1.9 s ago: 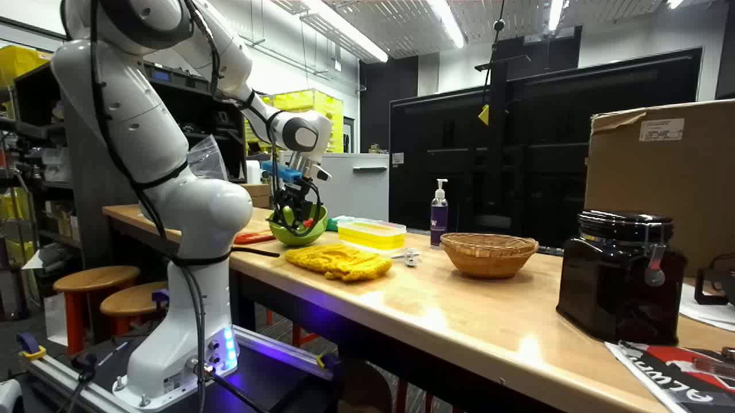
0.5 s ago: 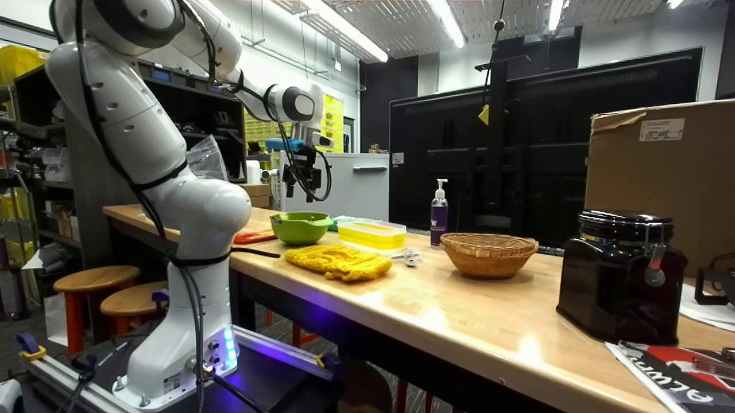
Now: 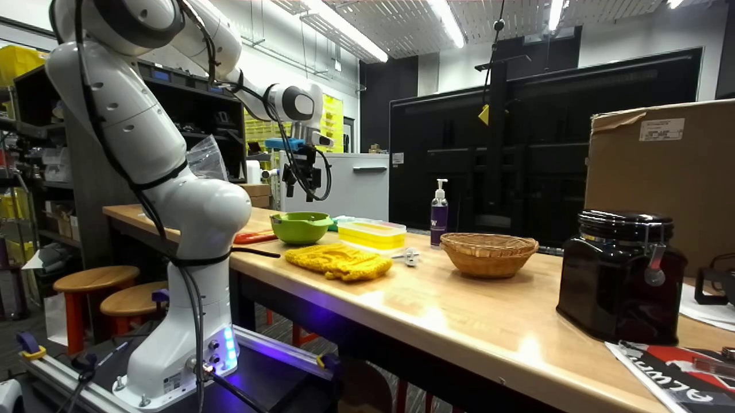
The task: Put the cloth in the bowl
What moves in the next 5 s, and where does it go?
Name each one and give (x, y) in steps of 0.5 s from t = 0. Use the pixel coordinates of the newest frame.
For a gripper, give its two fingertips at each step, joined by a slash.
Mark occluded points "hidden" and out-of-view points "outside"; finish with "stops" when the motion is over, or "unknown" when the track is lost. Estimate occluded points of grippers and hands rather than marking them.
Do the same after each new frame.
gripper: (309, 202)/(291, 197) (312, 202)/(294, 197) (326, 201)/(307, 197) (333, 202)/(316, 198) (336, 204)/(319, 200) (335, 207)/(318, 203) (330, 231)/(314, 225) (333, 250)/(315, 241) (337, 264)/(318, 252) (337, 264)/(319, 251) (336, 262)/(324, 254)

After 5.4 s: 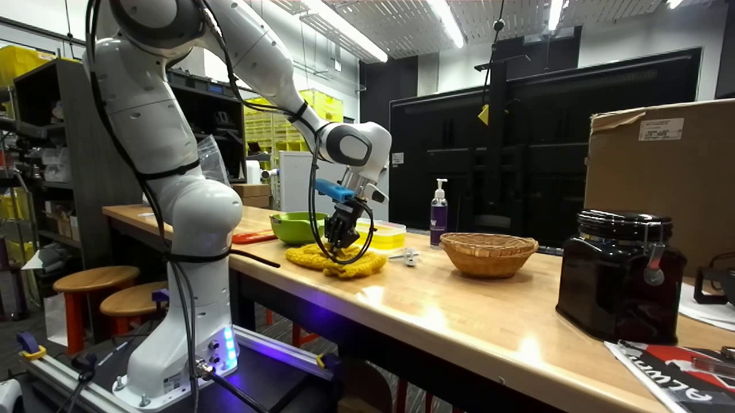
yellow knitted cloth: (336, 260) (335, 254) (333, 248) (332, 236) (333, 216) (336, 202) (342, 190) (353, 183) (370, 181) (373, 182) (367, 188)
gripper: (331, 260)/(328, 258) (329, 259)/(328, 258) (327, 244)/(325, 243) (329, 217)/(327, 217) (333, 193)/(332, 193) (337, 179)/(336, 179) (336, 169)/(335, 168) (353, 163)/(352, 163) (367, 163)/(367, 163) (372, 163)/(373, 163) (364, 169)/(365, 169)

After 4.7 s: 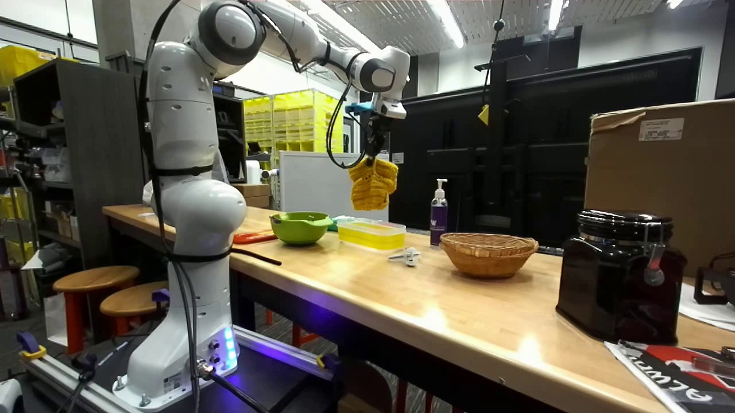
yellow knitted cloth: (372, 184) (362, 191) (366, 197) (375, 202) (382, 211) (382, 212) (374, 213) (369, 216) (367, 220) (366, 224) (367, 227)
gripper: (370, 166)/(370, 165) (360, 172)/(361, 172) (364, 178)/(365, 178) (373, 185)/(374, 184) (380, 195)/(381, 194) (379, 198)/(380, 197) (369, 198)/(370, 198) (361, 203)/(362, 202) (358, 210)/(359, 209) (360, 216)/(361, 215) (362, 221)/(363, 220)

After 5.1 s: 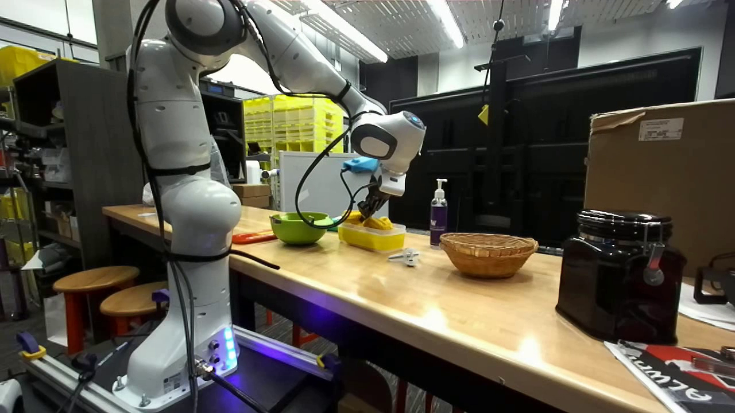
gripper: (363, 222)/(364, 222) (367, 225)/(368, 225) (369, 226)/(370, 226) (370, 224)/(376, 220) (372, 216)/(386, 208) (369, 203)/(383, 196) (358, 192)/(370, 189) (349, 182)/(357, 181) (349, 174)/(349, 174) (345, 169)/(337, 168) (337, 167)/(320, 166)

